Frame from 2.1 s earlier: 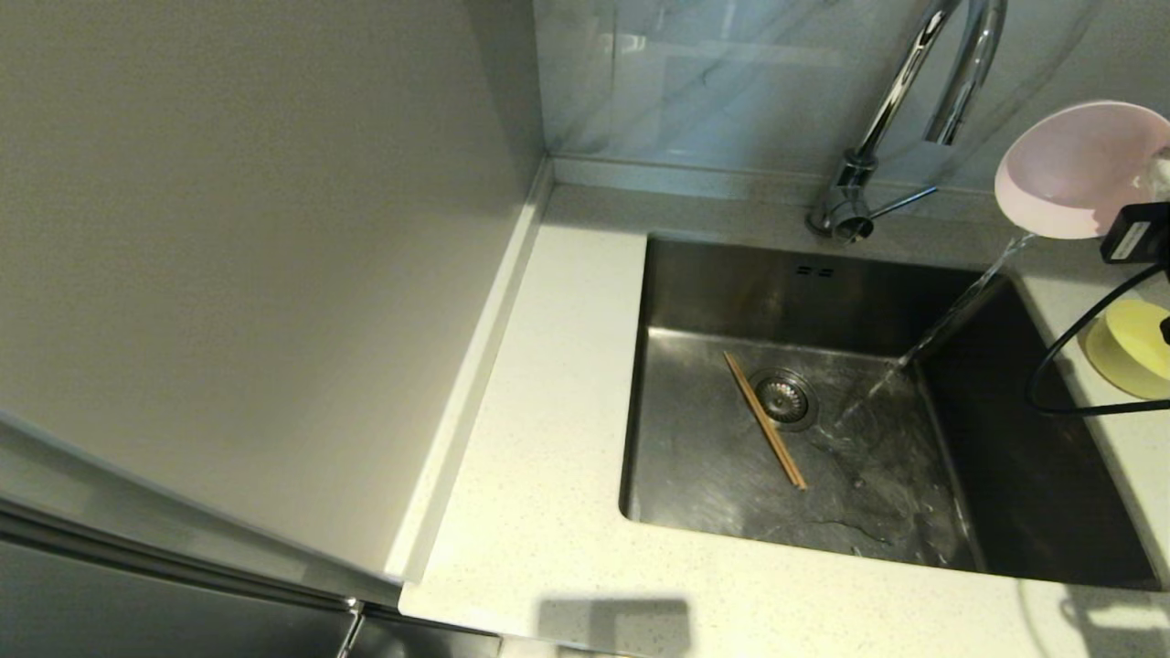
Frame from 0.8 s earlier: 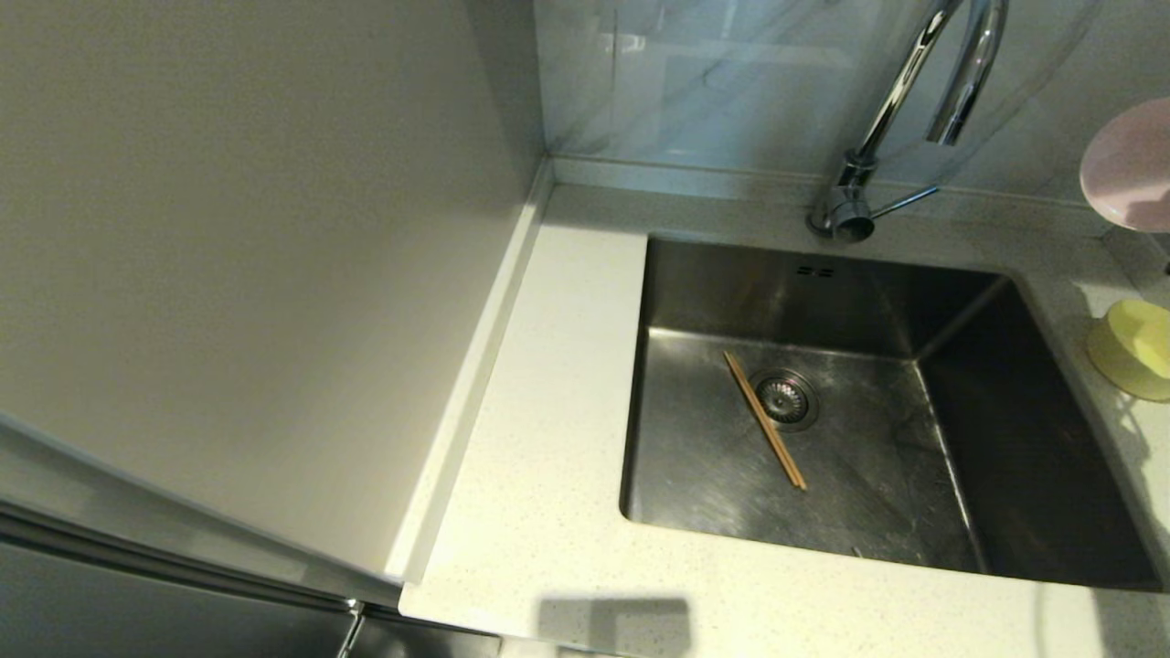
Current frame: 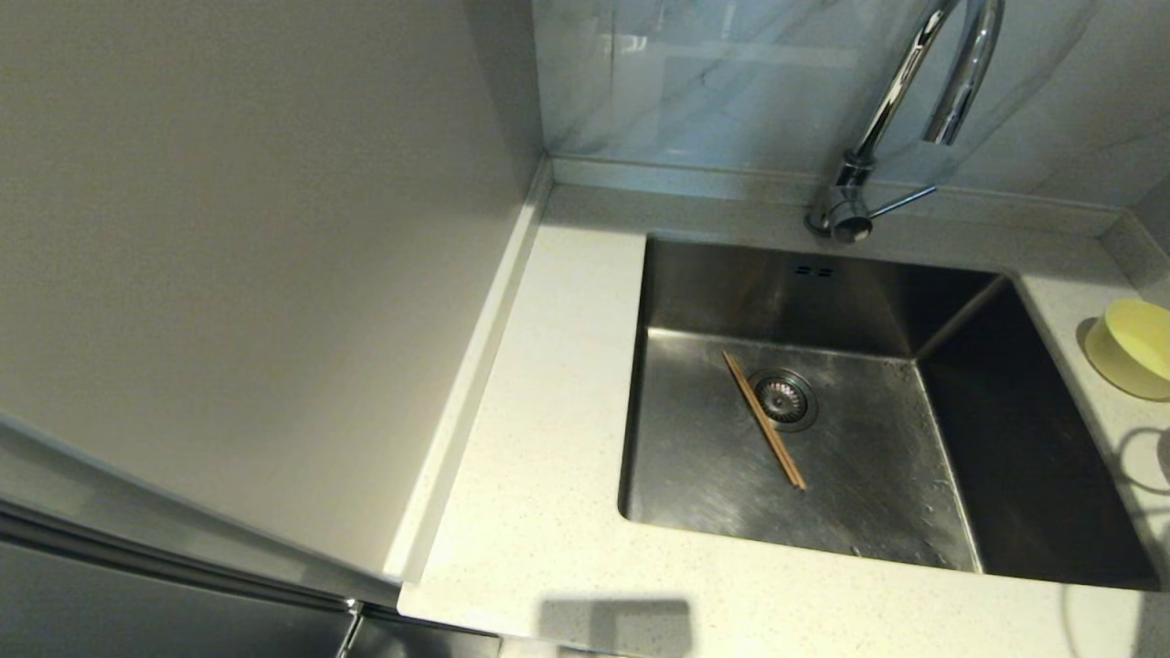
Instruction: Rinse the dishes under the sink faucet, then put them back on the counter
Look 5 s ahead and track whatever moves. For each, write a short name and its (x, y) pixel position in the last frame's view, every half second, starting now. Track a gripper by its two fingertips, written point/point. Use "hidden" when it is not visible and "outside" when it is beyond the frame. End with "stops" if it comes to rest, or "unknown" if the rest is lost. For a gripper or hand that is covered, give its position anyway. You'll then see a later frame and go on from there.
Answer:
pink bowl: hidden (1168, 431) (1167, 460) (1166, 481) (1165, 481) (1165, 481) (1165, 481) (1165, 481) hidden hidden hidden
robot's right gripper: outside outside outside outside (1163, 283)/(1165, 284) (951, 410)/(953, 410) (819, 409)/(821, 409) (747, 396)/(778, 396) (744, 401)/(792, 400) (726, 393)/(777, 392) (732, 407)/(781, 406)

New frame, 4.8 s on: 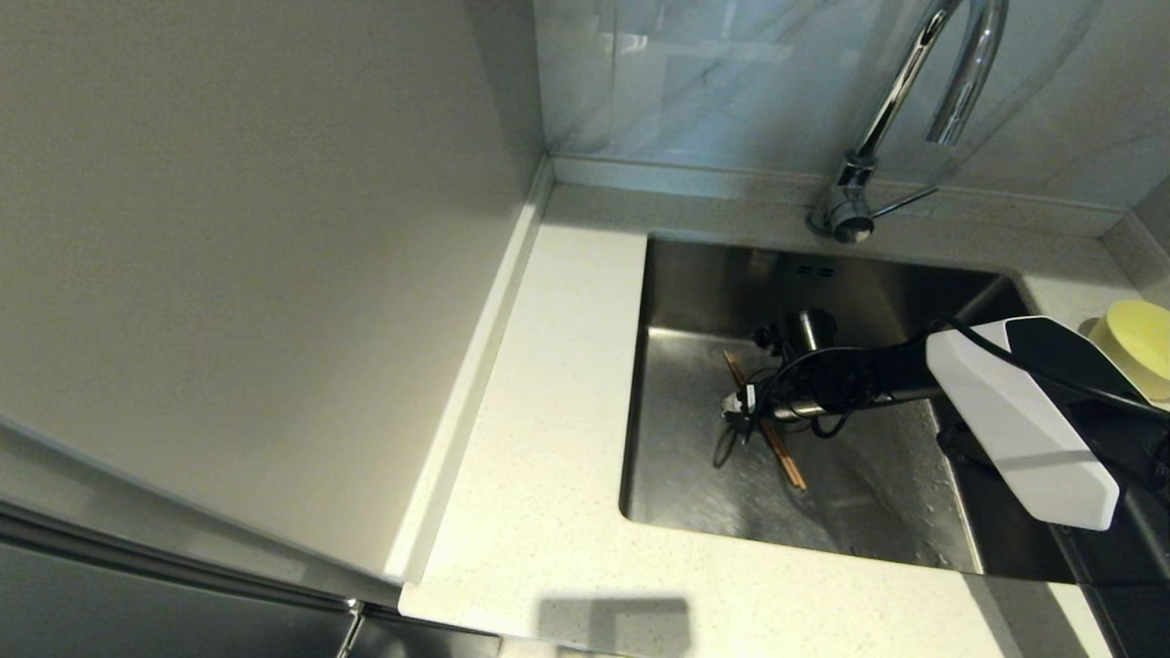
pair of wooden chopsticks: (764, 420) (764, 421) (760, 422) (772, 419) (823, 394) (946, 336) (1097, 263) (1147, 216) (1146, 177) (1141, 135) (1135, 108)
robot's right gripper: (728, 404)/(780, 403) (743, 413)/(775, 412) (759, 417)/(763, 417) (766, 408)/(770, 408) (815, 385)/(820, 386) (944, 322)/(950, 323) (1088, 251)/(1096, 251) (1168, 197)/outside (1107, 208)/(1112, 212) (1164, 66)/(1168, 69) outside

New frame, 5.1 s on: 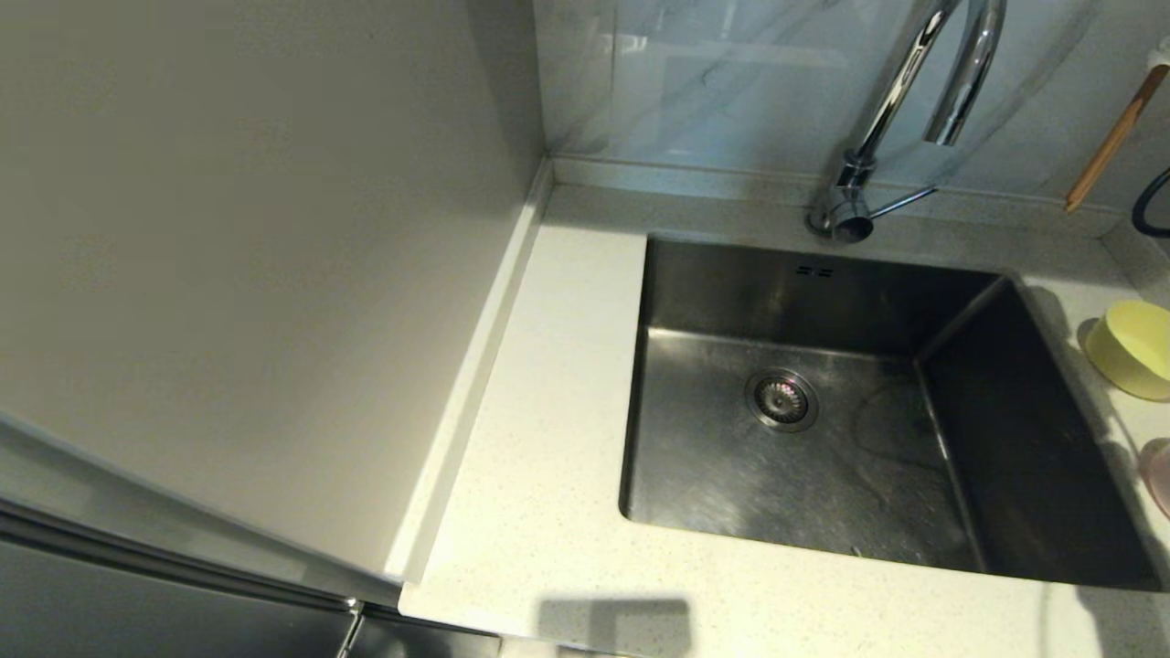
pair of wooden chopsticks: (1133, 111) hidden hidden hidden hidden (1163, 311) (1164, 314) (1164, 320) (1163, 330) (1166, 320) (1166, 320)

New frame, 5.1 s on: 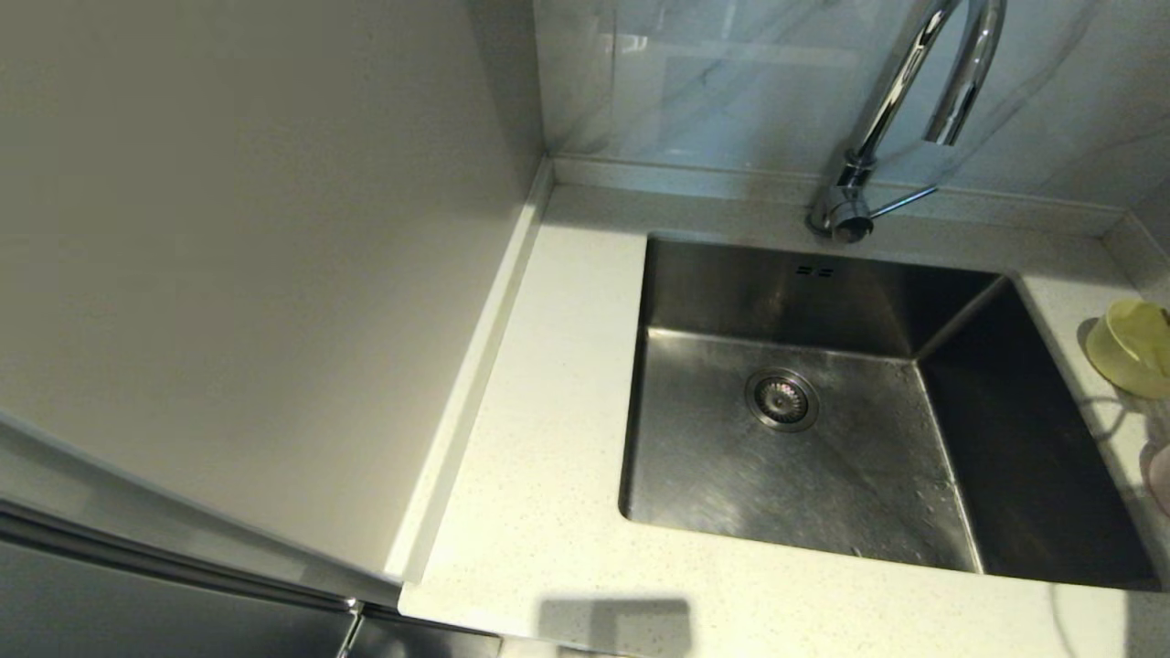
robot's right gripper: outside outside (1147, 260)/(1150, 261) (1154, 453)/(1156, 453) outside outside outside stops

